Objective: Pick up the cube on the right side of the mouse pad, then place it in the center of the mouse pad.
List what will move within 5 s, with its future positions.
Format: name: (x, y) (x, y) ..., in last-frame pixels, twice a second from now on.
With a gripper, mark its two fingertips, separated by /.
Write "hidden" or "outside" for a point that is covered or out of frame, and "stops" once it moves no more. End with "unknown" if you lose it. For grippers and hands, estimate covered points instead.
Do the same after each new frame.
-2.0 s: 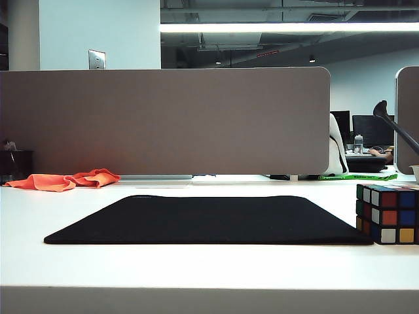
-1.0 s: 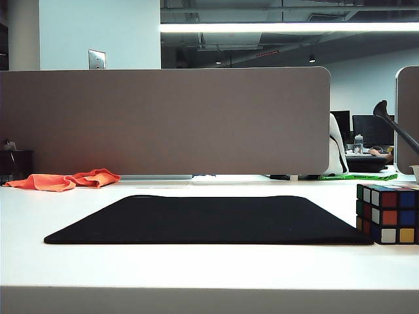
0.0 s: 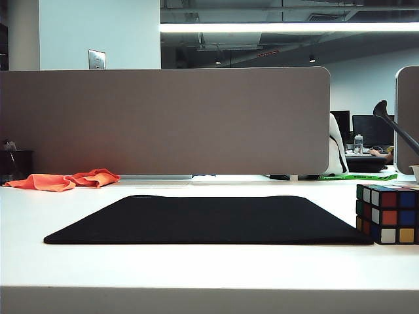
robot's right gripper: outside (368, 86)/(398, 85) (345, 141)/(411, 140) (343, 158)/(410, 158) (344, 176)/(411, 174) (345, 202)/(412, 199) (344, 204)/(411, 202) (347, 203)/(416, 206) (352, 222)/outside (348, 222)/(418, 225) (359, 225)/(410, 227)

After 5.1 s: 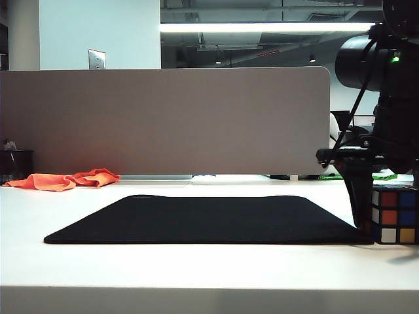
Rubik's cube: (394, 214) (394, 214) (351, 181) (290, 141) (224, 140) (211, 148) (215, 161) (215, 178) (217, 188) stops
robot's right gripper: (361, 224)/(408, 227) (362, 224)/(407, 227) (331, 184)/(371, 189) (255, 139)/(288, 148) (192, 147)/(223, 157) (187, 156)/(220, 162) (193, 170)/(226, 176) (194, 178)/(227, 184) (198, 193)/(231, 198) stops

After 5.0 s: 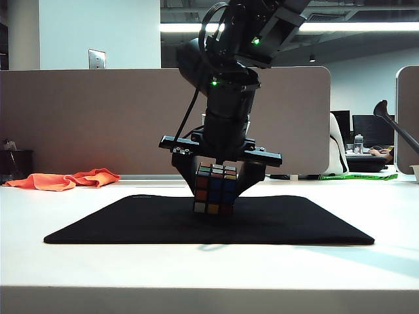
Rubik's cube: (215, 189) (212, 194) (208, 194) stops
robot's right gripper: (195, 194)/(232, 200) (188, 175)/(225, 183) (196, 144)/(235, 148) (246, 92)/(248, 92) (287, 21)/(288, 21) (370, 15)/(371, 15) outside outside outside outside outside

